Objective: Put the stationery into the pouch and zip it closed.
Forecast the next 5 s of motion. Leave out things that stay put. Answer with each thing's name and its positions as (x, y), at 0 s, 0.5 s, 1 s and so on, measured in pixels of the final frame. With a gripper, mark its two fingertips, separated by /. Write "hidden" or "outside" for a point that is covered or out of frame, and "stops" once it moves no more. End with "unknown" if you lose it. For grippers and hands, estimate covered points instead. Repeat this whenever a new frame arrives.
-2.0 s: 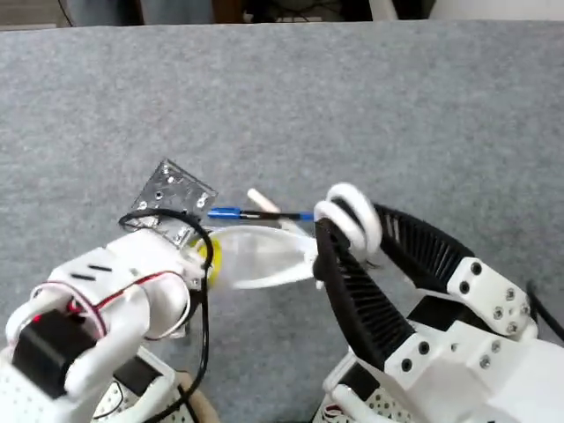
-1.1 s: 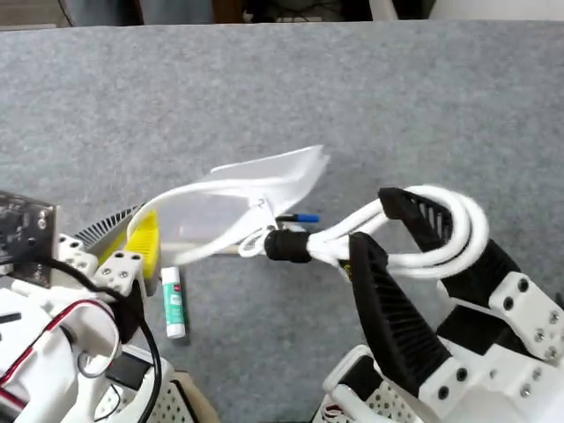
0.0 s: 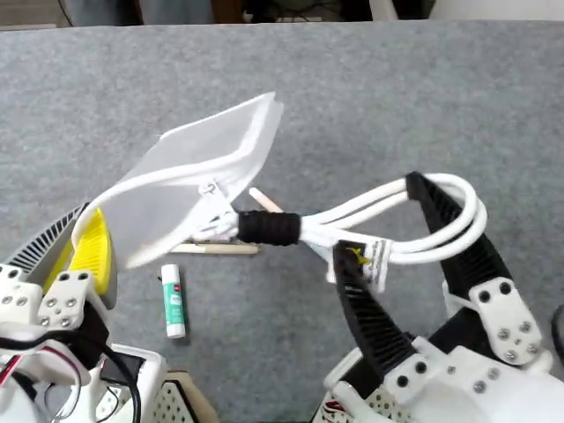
translucent zip pouch: (183, 182) (181, 180) (173, 176) (165, 177) (156, 200) (150, 213) (141, 197) (123, 180) (110, 173) stops
beige wooden pen: (201, 249) (201, 249) (201, 249) (201, 249) (201, 249) (201, 249) (201, 257) (201, 262) stops
left gripper: (90, 202)/(99, 208) (83, 203)/(94, 211) (84, 192)/(94, 200) (86, 190)/(95, 196) (85, 216)/(95, 220) (91, 233)/(100, 235) (90, 223)/(99, 226) (79, 211)/(87, 216) (68, 205)/(74, 211) stops
right gripper: (340, 243)/(410, 174) (331, 268)/(388, 206) (343, 298)/(398, 238) (339, 301)/(388, 244) (310, 270)/(359, 219) (277, 239)/(322, 196) (253, 210)/(301, 182) (241, 195)/(287, 178) (249, 201)/(287, 188) (249, 205)/(281, 193) (241, 204)/(271, 193)

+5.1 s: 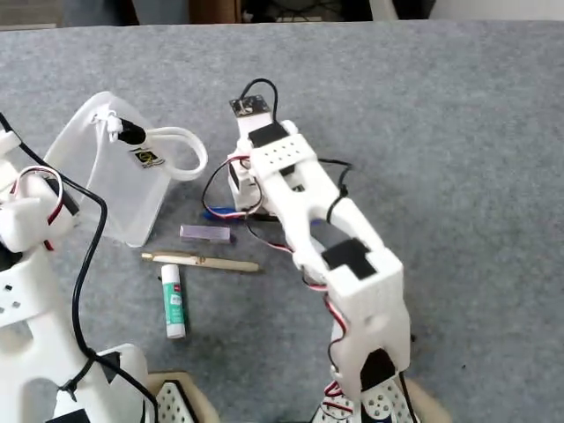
translucent zip pouch: (109, 173) (109, 173) (109, 173) (116, 172) (124, 172) (139, 178) (166, 193) stops
pastel pink and blue pen: (293, 226) (287, 232) (266, 240) (274, 196) (282, 152) (267, 125) (218, 123) (176, 131) (155, 134) (160, 122) hidden
blue and black marker: (259, 217) (257, 227) (246, 241) (246, 241) (247, 241) (248, 242) (249, 244) (249, 244) hidden (250, 246) (250, 246)
left gripper: (68, 204)/(74, 211) (68, 204)/(74, 211) (68, 204)/(74, 211) (75, 205)/(81, 211) (81, 205)/(88, 211) (97, 209)/(102, 215) (124, 218)/(130, 225) stops
right gripper: (240, 204)/(269, 193) (240, 199)/(259, 191) (245, 196)/(256, 192) (255, 148)/(269, 144) (265, 101)/(282, 96) (250, 75)/(270, 68) (199, 81)/(221, 70) (154, 95)/(179, 78) (129, 96)/(154, 80) (131, 84)/(153, 68) (139, 87)/(167, 62)

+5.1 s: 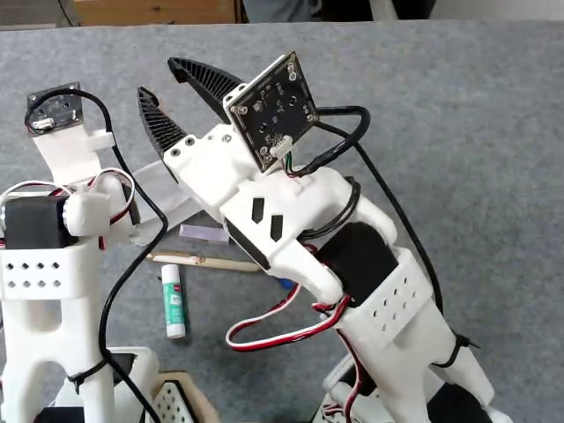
translucent zip pouch: (167, 192) (167, 192) (129, 183) (90, 179) (90, 179) (90, 179) (90, 179) (90, 179) (90, 179) (91, 180) (103, 183)
blue and black marker: (250, 246) (250, 246) (250, 246) (250, 246) (250, 246) (250, 246) (250, 246) (250, 246) (248, 245) (242, 229) (233, 187)
left gripper: (127, 217)/(132, 224) (127, 217)/(132, 224) (92, 211)/(98, 219) (58, 211)/(64, 218) (58, 211)/(64, 218) (58, 211)/(64, 218) (58, 211)/(64, 218) (58, 211)/(64, 218) (59, 212)/(65, 219) (60, 214)/(66, 221) (70, 216)/(76, 223)
right gripper: (141, 88)/(170, 61) (190, 65)/(221, 40) (249, 85)/(281, 65) (247, 158)/(274, 144) (217, 203)/(241, 188) (212, 211)/(234, 196) (207, 219)/(228, 204) (207, 222)/(227, 208) (216, 219)/(231, 207) (213, 198)/(226, 190) (205, 145)/(221, 137)

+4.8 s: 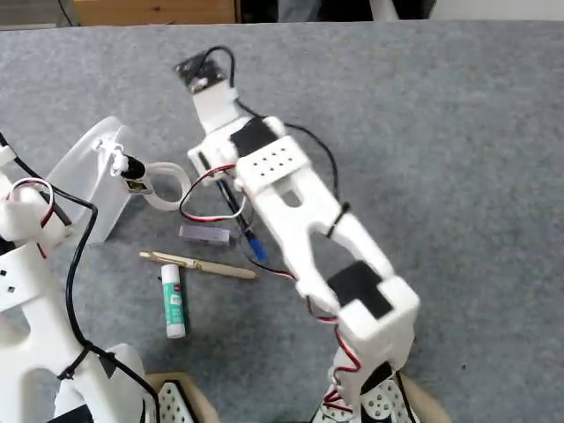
translucent zip pouch: (92, 182) (121, 186) (134, 188) (134, 188) (142, 192) (152, 199) (169, 207) (179, 210) (179, 210) (170, 207) (136, 202)
pastel pink and blue pen: hidden (128, 208) (130, 207) (130, 207) (141, 202) (152, 206) (165, 213) (172, 217) (172, 217) (164, 216) hidden
blue and black marker: (232, 206) (235, 158) (227, 104) (161, 132) (135, 112) (153, 131) (171, 141) (180, 143) (179, 191) hidden hidden
left gripper: (60, 215)/(66, 222) (84, 218)/(90, 225) (97, 220)/(102, 227) (97, 220)/(102, 227) (105, 222)/(110, 229) (105, 217)/(109, 224) (116, 219)/(120, 226) (128, 224)/(132, 231) (128, 224)/(132, 231) (117, 223)/(122, 230) (86, 222)/(92, 229)
right gripper: (204, 171)/(217, 163) (208, 106)/(226, 97) (206, 40)/(227, 31) (137, 66)/(163, 51) (120, 38)/(147, 28) (144, 54)/(169, 48) (162, 68)/(185, 63) (164, 78)/(185, 70) (171, 88)/(204, 72) (209, 88)/(250, 72) (238, 126)/(277, 114)

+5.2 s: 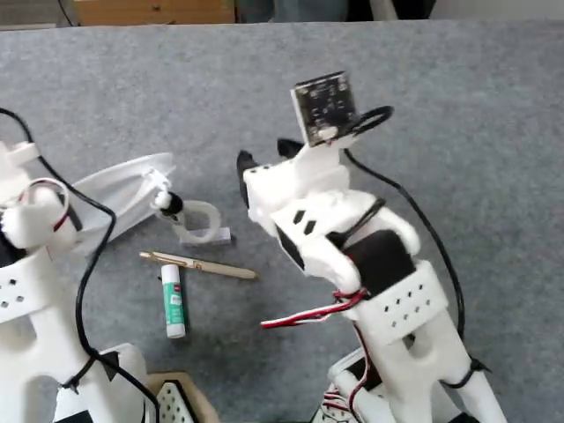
translucent zip pouch: (117, 201) (91, 204) (64, 198) (55, 196) stops
beige wooden pen: (198, 264) (198, 264) (198, 264) (198, 264) (198, 264) (198, 264) (198, 263) (199, 261) (201, 254) hidden (201, 251)
left gripper: (70, 221)/(77, 228) (52, 224)/(58, 231) (27, 221)/(33, 228) (18, 217)/(25, 224) stops
right gripper: (242, 152)/(280, 141) (211, 206)/(246, 190) (189, 244)/(221, 224) (177, 263)/(202, 241) (169, 266)/(193, 244) (166, 268)/(190, 245) (165, 270)/(187, 247) (164, 270)/(183, 247) (162, 256)/(174, 241) (171, 245)/(179, 234) (162, 240)/(170, 230)

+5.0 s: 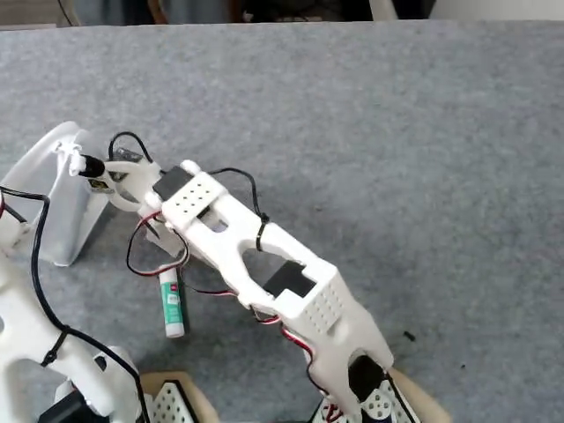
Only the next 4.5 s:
translucent zip pouch: (56, 195) (62, 195) (78, 196) (112, 182) (177, 169) (177, 169) (177, 169) (176, 167) stops
blue and black marker: (78, 219) (81, 217) (93, 213) (119, 196) hidden hidden hidden hidden hidden hidden
beige wooden pen: (201, 251) (207, 186) (242, 139) (298, 101) (336, 101) (319, 152) (327, 197) (333, 244) (324, 273) hidden
left gripper: (18, 216)/(24, 223) (20, 217)/(26, 224) (33, 215)/(39, 222) (67, 195)/(73, 202) (120, 195)/(125, 202) (122, 195)/(127, 202) (122, 195)/(127, 202) (120, 193)/(126, 200) stops
right gripper: (162, 240)/(170, 230) (181, 155)/(191, 148) (225, 99)/(236, 94) (290, 53)/(302, 51) (330, 56)/(342, 55) (298, 115)/(309, 110) (299, 163)/(311, 157) (303, 213)/(314, 205) (290, 245)/(301, 235) (288, 235)/(301, 223)

